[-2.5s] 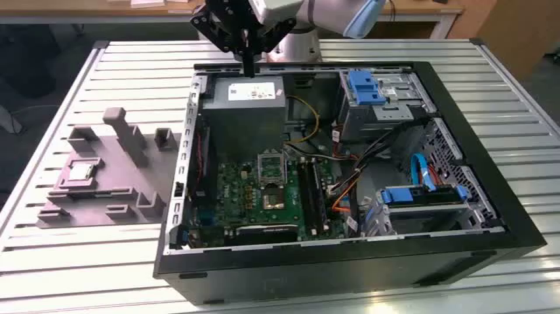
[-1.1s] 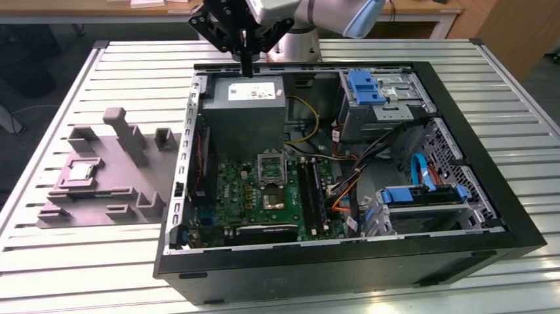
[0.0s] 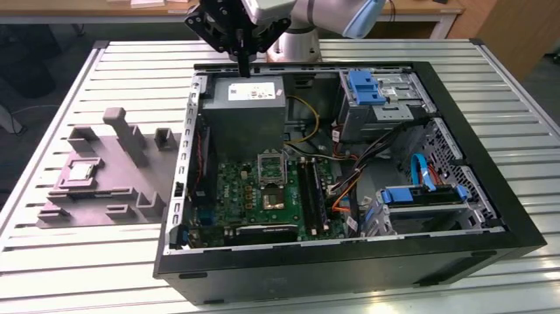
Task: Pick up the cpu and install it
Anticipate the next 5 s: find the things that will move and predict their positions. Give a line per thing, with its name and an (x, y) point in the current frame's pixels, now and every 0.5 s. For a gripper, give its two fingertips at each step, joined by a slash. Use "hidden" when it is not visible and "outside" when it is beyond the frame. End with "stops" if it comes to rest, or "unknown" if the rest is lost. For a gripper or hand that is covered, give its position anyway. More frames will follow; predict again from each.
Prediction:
gripper: (247, 77)/(247, 77) (246, 77)/(245, 77) (242, 78)/(242, 78) (241, 78)/(241, 78) (240, 78)/(239, 78) (234, 81)/(233, 81) stops

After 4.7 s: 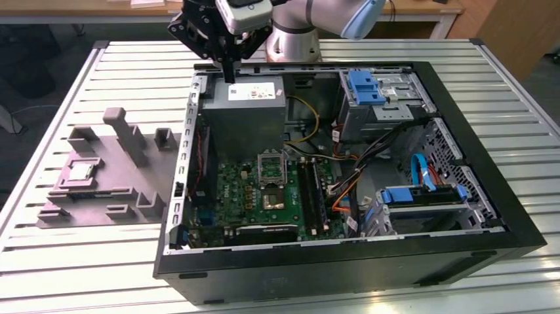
gripper: (233, 83)/(232, 83) (231, 83)/(231, 83) (231, 83)/(230, 83) (231, 83)/(230, 83) (229, 83)/(229, 83) (229, 84)/(229, 84) (228, 84)/(228, 84) (228, 84)/(227, 84) (225, 84)/(225, 84) (223, 84)/(223, 84) (221, 85)/(220, 85)

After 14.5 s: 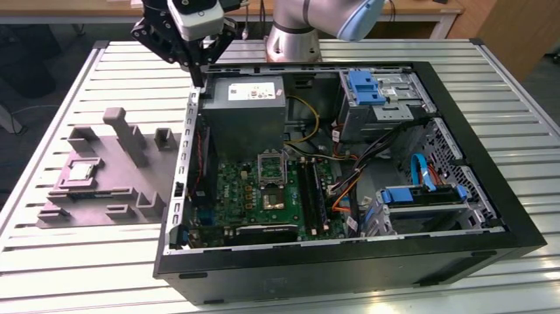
gripper: (203, 87)/(202, 87) (200, 87)/(200, 87) (200, 88)/(199, 88) (199, 88)/(198, 88) (198, 88)/(197, 88) (196, 88)/(196, 88) (196, 88)/(195, 88) (195, 89)/(194, 89) stops

